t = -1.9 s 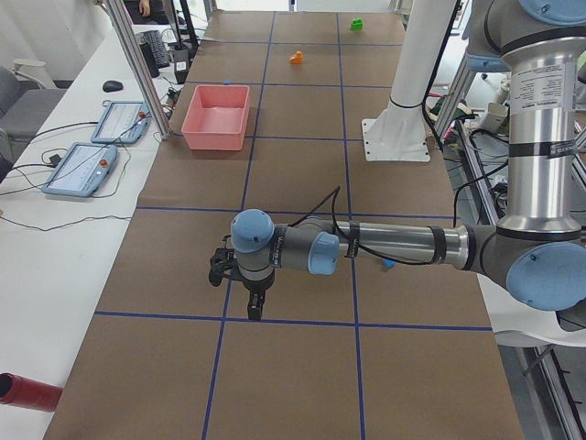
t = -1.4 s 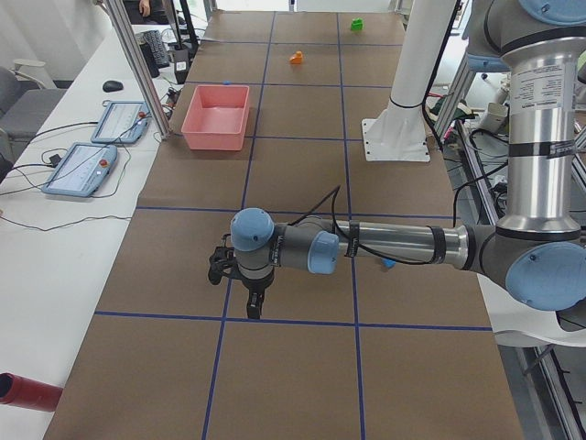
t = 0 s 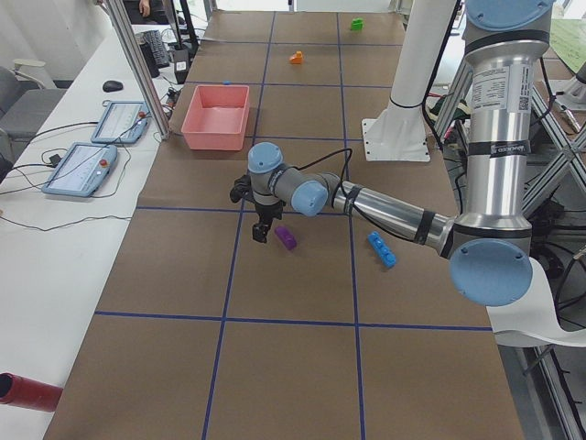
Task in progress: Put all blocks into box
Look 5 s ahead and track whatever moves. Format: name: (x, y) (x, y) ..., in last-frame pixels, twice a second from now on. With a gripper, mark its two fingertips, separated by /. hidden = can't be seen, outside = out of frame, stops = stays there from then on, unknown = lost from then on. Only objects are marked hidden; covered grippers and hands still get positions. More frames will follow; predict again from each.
purple block: (286, 237) (286, 237) (286, 237) (286, 237) (287, 234) (289, 226) (289, 202) (279, 164) (268, 133) (257, 102) (221, 96)
robot's left gripper: (263, 242)/(277, 220) (278, 234)/(292, 215) (277, 239)/(291, 222) (283, 242)/(296, 225) (285, 247)/(298, 231) (291, 239)/(296, 232) (293, 206)/(297, 199) (280, 148)/(282, 140) (271, 116)/(272, 108) (260, 104)/(260, 97) (227, 102)/(226, 94)
robot's right gripper: (291, 5)/outside (290, 8)/(290, 2) (289, 10)/(290, 4) (289, 10)/(290, 5) (289, 11)/(289, 5) (289, 18)/(288, 12) (289, 36)/(288, 28) (291, 56)/(290, 48) (296, 62)/(295, 54) (299, 62)/(299, 58) (297, 55)/(296, 52)

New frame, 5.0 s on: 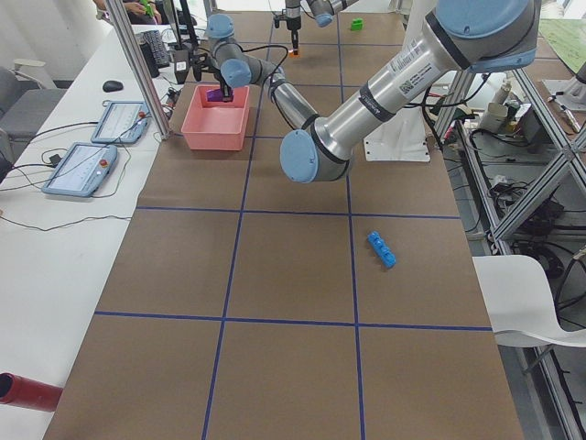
purple block: (219, 95) (221, 119) (221, 127) stops
orange block: (294, 54) (275, 33) (253, 31) (233, 46) (221, 75) (214, 97) (214, 106) (215, 115) stops
robot's left gripper: (226, 102)/(225, 95) (220, 108)/(219, 101) (226, 112)/(225, 95) (229, 129)/(230, 109) (260, 157)/(267, 137) (294, 177)/(302, 155) (310, 183)/(318, 162) (311, 185)/(319, 165) stops
robot's right gripper: (296, 54)/(296, 52) (283, 35)/(283, 34) (254, 24)/(255, 24) (235, 48)/(237, 46) (220, 79)/(222, 76) (213, 89)/(216, 82) (215, 84)/(218, 73) (222, 79)/(223, 69) (225, 86)/(226, 75) (231, 94)/(232, 83) (230, 91)/(231, 86)

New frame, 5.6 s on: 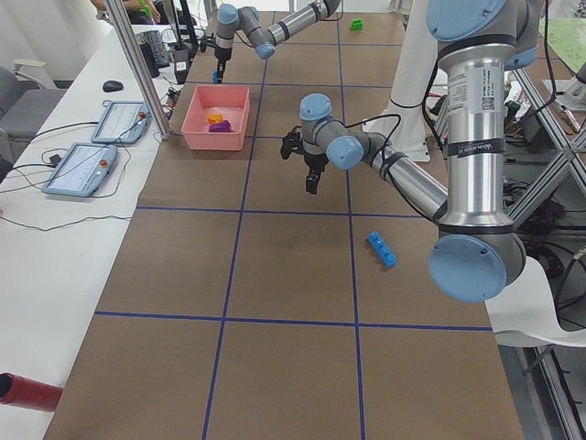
small blue block: (217, 77) (211, 68) (214, 83) (218, 101) (220, 111) stops
long blue block: (382, 249) (382, 249) (382, 249) (382, 249) (382, 249) (382, 249) (382, 249) (382, 242) (382, 226) (383, 211) (355, 182)
robot's left gripper: (313, 192)/(321, 171) (330, 213)/(340, 194) (354, 225)/(368, 207) (366, 232)/(381, 216) (374, 235)/(389, 221) (376, 244)/(392, 230) (377, 249)/(392, 235) (378, 252)/(391, 241) (381, 247)/(387, 241) (382, 218)/(387, 211) (352, 189)/(355, 181)
robot's right gripper: (221, 84)/(222, 80) (215, 73)/(216, 69) (216, 80)/(218, 77) (220, 93)/(222, 89) (217, 96)/(222, 85) (216, 86)/(220, 76) (224, 72)/(227, 60) (228, 60)/(230, 48) (227, 56)/(229, 44) (241, 42)/(241, 30) (272, 34)/(269, 24)

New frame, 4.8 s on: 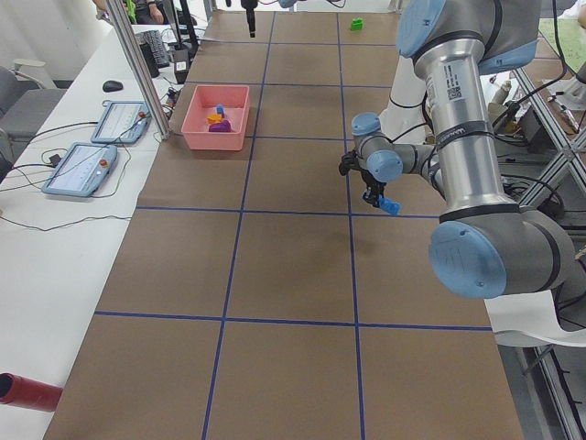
long blue block: (383, 203) (327, 160) (271, 118) (228, 86) (213, 83) (209, 89) (223, 113) (226, 119) stops
robot's left gripper: (373, 203)/(377, 196) (324, 168)/(327, 161) (268, 129)/(270, 121) (221, 86)/(221, 78) (203, 82)/(203, 75) (205, 88)/(205, 82) (206, 91)/(206, 81) (209, 92)/(208, 74) (209, 89)/(209, 72) (212, 88)/(212, 71) (214, 87)/(214, 69)
robot's right gripper: (258, 37)/(256, 25) (284, 34)/(281, 25) (307, 28)/(303, 20) (325, 19)/(319, 11) (334, 18)/(328, 11) (342, 22)/(337, 15) (351, 25)/(346, 19) (360, 26)/(354, 20) (357, 26)/(353, 22) stops

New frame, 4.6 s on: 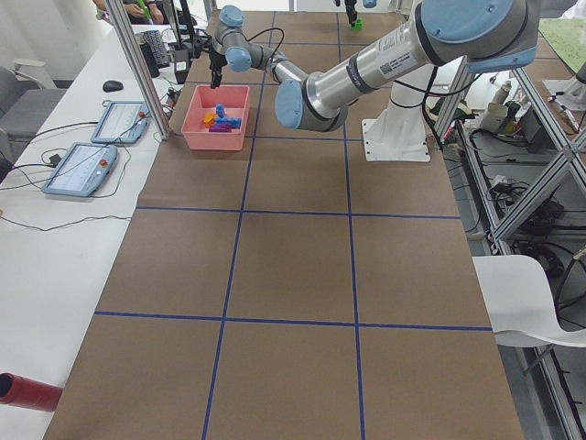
green block: (356, 25) (356, 25) (353, 24) (340, 17) (319, 8) (282, 2) (257, 14) (241, 43) (230, 76) (228, 113) (231, 113)
robot's left gripper: (213, 88)/(212, 71) (215, 87)/(214, 69) (216, 86)/(215, 68) (222, 95)/(221, 77) (239, 118)/(241, 101) (243, 173)/(248, 157) (244, 220)/(254, 204) (236, 268)/(251, 251) (226, 304)/(241, 282) (226, 312)/(241, 289) (223, 320)/(238, 296)
robot's right gripper: (354, 27)/(351, 23) (355, 27)/(352, 24) (352, 26)/(350, 23) (340, 18)/(338, 16) (311, 8)/(310, 6) (279, 1)/outside (253, 14)/(254, 11) (234, 45)/(235, 42) (215, 77)/(217, 73) (209, 82)/(213, 76) (207, 51)/(210, 43)

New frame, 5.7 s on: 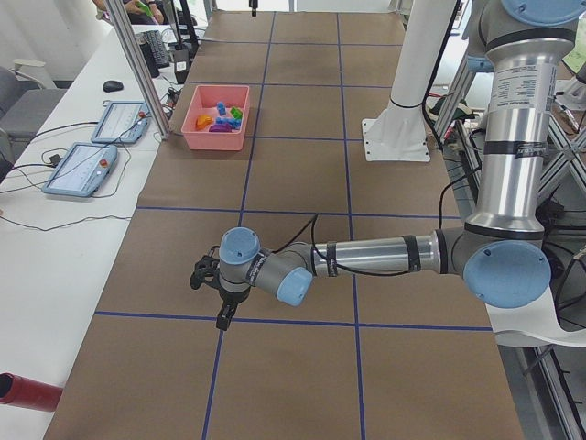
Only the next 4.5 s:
robot's left gripper: (226, 325)/(239, 297) (236, 320)/(247, 291) (262, 337)/(273, 307) (267, 342)/(276, 312) (265, 340)/(274, 310) (268, 336)/(275, 305) (271, 337)/(277, 306) (278, 337)/(284, 306) (275, 335)/(281, 304) (264, 329)/(271, 299)
robot's right gripper: (256, 16)/(253, 8) (284, 18)/(282, 10) (303, 17)/(301, 10) (306, 9)/(305, 3) (307, 6)/outside (306, 6)/(305, 0) (299, 7)/(298, 1) (296, 8)/(295, 2) stops

